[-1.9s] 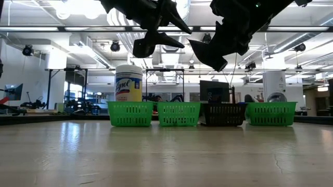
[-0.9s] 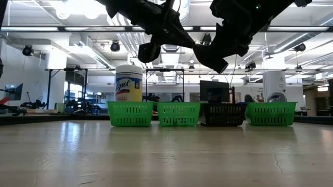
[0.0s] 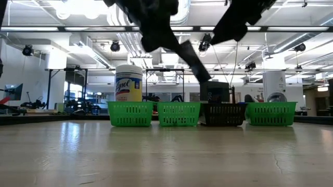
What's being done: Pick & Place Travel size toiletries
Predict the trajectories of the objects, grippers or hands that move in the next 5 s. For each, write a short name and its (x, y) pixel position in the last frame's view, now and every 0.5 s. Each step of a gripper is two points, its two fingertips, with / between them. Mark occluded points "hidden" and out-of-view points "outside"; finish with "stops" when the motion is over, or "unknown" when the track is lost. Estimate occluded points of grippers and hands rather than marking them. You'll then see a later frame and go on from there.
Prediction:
dark toiletry tube: (194, 61) (196, 54) (198, 46) (199, 40) (201, 40) (200, 40) (192, 49) (199, 47) (201, 46) (197, 46) (191, 46)
robot's left gripper: (179, 52)/(179, 51) (184, 29)/(184, 29) (183, 29)/(183, 29) (184, 28)/(184, 28) (184, 28)/(184, 28) (183, 30)/(183, 30) (176, 37)/(176, 37) (181, 37)/(181, 37) (185, 34)/(185, 34) stops
robot's right gripper: (214, 36)/(211, 46) (201, 30)/(197, 38) (201, 36)/(198, 42) (198, 40)/(196, 46) (198, 41)/(197, 44) (199, 38)/(196, 47) (195, 24)/(193, 35) (193, 26)/(193, 34) (193, 29)/(193, 31) (191, 30)/(191, 30) (187, 31)/(187, 31)

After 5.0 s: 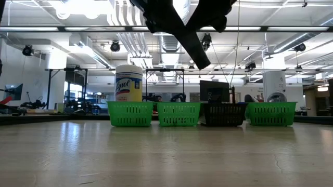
dark toiletry tube: (191, 46) (213, 56) (212, 77) (211, 97) (212, 104) (213, 105) stops
robot's left gripper: (184, 36)/(185, 32) (177, 26)/(180, 20) (175, 27)/(180, 21) (171, 38)/(174, 34) (170, 40)/(173, 37) (170, 41)/(173, 37) (170, 41)/(173, 37) (169, 40)/(173, 36) (176, 36)/(181, 28) (159, 19)/(166, 13) (127, 25)/(133, 23)
robot's right gripper: (187, 31)/(187, 31) (210, 42)/(210, 42) (214, 63)/(214, 63) (209, 81)/(209, 81) (211, 88)/(211, 88) (209, 88)/(212, 89) (206, 86)/(214, 88) (227, 80)/(236, 83) (224, 48)/(230, 55) (219, 32)/(224, 34) (224, 50)/(229, 51)

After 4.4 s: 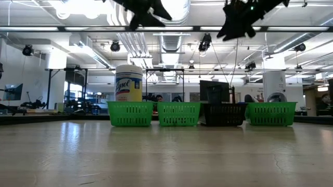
robot's left gripper: (166, 28)/(172, 21) (134, 24)/(140, 20) (100, 26)/(107, 25) (92, 17)/(100, 18) (92, 18)/(99, 19) (91, 18)/(99, 19) (91, 18)/(99, 19) (92, 18)/(100, 19) (92, 18)/(99, 20) outside outside
robot's right gripper: (216, 40)/(221, 43) (220, 46)/(224, 48) (232, 43)/(237, 43) (239, 33)/(242, 32) (250, 25)/(252, 25) (249, 11)/(250, 12) stops

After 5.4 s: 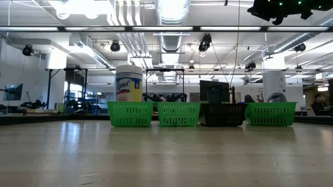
robot's left gripper: outside (47, 38)/(58, 37) (49, 64)/(59, 63) (48, 79)/(58, 78) stops
robot's right gripper: (248, 11)/(251, 13) (248, 11)/(250, 13) (249, 12)/(250, 13) (249, 12)/(250, 13) (248, 11)/(251, 13) (245, 14)/(249, 18) outside outside (278, 25)/(284, 26) (286, 56)/(291, 56) (287, 66)/(290, 66)

